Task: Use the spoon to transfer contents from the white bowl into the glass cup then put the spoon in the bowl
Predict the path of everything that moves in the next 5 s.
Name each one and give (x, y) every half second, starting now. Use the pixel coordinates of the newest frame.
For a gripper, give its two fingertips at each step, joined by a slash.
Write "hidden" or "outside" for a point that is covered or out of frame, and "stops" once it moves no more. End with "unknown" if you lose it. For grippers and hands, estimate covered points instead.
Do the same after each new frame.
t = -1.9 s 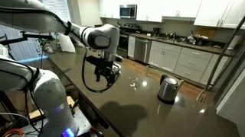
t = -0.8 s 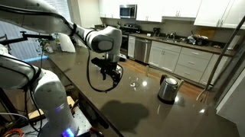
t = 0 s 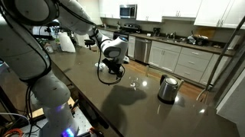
gripper: (117, 79)/(110, 73) (119, 78)/(114, 71) (121, 76)/(116, 69) (123, 74)/(118, 68) (125, 74)/(121, 67) (125, 74)/(121, 68) (123, 74)/(120, 67) (121, 73)/(119, 66) (118, 73)/(116, 66) (117, 73)/(116, 68) (117, 73)/(116, 68)

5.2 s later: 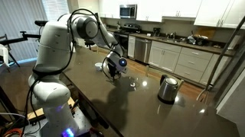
gripper: (117, 72)/(116, 68) (118, 72)/(117, 69) (117, 70)/(117, 69) (117, 69)/(117, 68) (117, 68)/(117, 68) (118, 66)/(117, 65) (118, 65)/(117, 64) (118, 67)/(117, 64) (120, 71)/(117, 65) (120, 72)/(116, 65) (118, 71)/(115, 64)

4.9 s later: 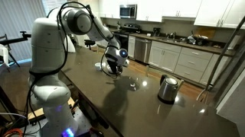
gripper: (118, 71)/(115, 64) (117, 71)/(114, 64) (118, 71)/(114, 64) (117, 70)/(114, 63) (117, 70)/(114, 63) (117, 71)/(115, 64) (116, 70)/(115, 63) (116, 71)/(115, 63) (115, 71)/(115, 64) (115, 69)/(115, 65) (114, 67)/(114, 67)

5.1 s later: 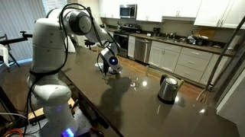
gripper: (114, 67)/(114, 67) (114, 66)/(114, 66) (116, 67)/(116, 66) (116, 68)/(116, 67) (116, 68)/(116, 67) (117, 66)/(116, 65) (117, 65)/(117, 65) (117, 64)/(116, 64) (119, 63)/(119, 63) (121, 65)/(120, 64) (119, 65)/(119, 65)

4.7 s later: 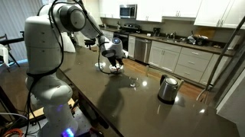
gripper: (120, 65)/(120, 65) (118, 65)/(118, 65) (115, 65)/(115, 65) (113, 66)/(113, 65) (115, 67)/(115, 67) (116, 68)/(116, 68) (117, 68)/(116, 67) (117, 65)/(117, 65) (118, 63)/(118, 62) (120, 63)/(120, 62) (122, 64)/(122, 64)

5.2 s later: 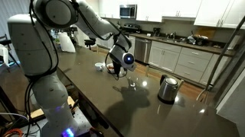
gripper: (123, 66)/(123, 65) (125, 68)/(125, 68) (129, 70)/(129, 70) (132, 72)/(132, 72) (134, 74)/(134, 74) (136, 76)/(136, 75) (135, 77)/(135, 77) (134, 76)/(134, 76) (133, 75)/(133, 75) stops

